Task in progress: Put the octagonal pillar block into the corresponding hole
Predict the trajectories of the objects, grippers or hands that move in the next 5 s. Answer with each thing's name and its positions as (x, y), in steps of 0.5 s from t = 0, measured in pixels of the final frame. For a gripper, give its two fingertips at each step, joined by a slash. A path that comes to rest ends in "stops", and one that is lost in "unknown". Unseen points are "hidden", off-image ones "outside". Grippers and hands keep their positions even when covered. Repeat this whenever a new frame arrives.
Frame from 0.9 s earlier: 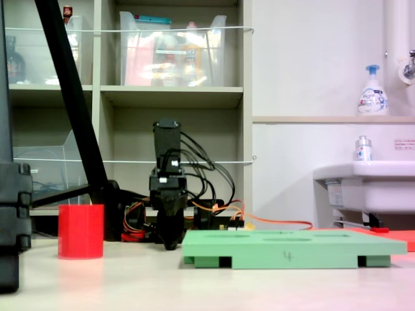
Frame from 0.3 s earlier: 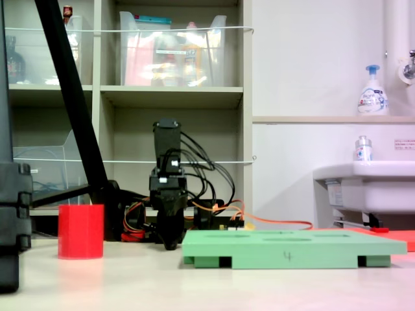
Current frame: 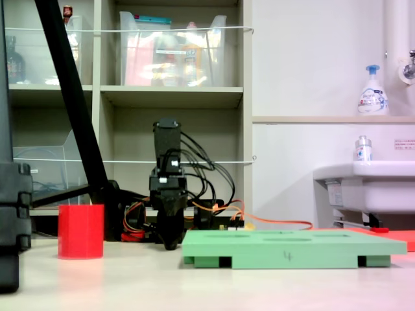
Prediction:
red octagonal pillar block: (80, 231) (80, 231) (80, 231) (80, 231) (80, 231) (81, 231) (84, 229) (90, 224) (164, 194) (218, 198) (228, 203)
black robot gripper: (169, 247)/(172, 249) (128, 227)/(163, 248) (119, 168)/(167, 150) (73, 153)/(136, 186) (43, 190)/(121, 222) (33, 211)/(112, 239) (55, 217)/(111, 230) (71, 209)/(119, 222) (141, 182)/(193, 189) (196, 186)/(246, 192) (206, 191)/(257, 197)

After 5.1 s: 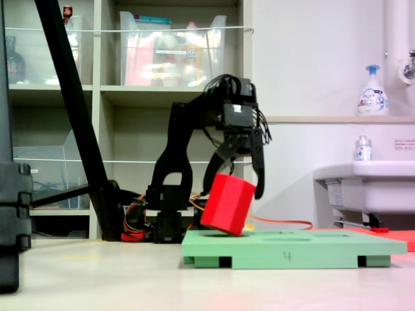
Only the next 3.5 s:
red octagonal pillar block: (228, 204) (230, 212) (232, 219) (231, 224) (228, 229) stops
black robot gripper: (206, 192)/(257, 198) (208, 199)/(260, 206) (211, 206)/(262, 214) (208, 208)/(260, 217) (193, 174)/(260, 194) (176, 94)/(223, 106) (159, 98)/(165, 101) (152, 181)/(158, 182)

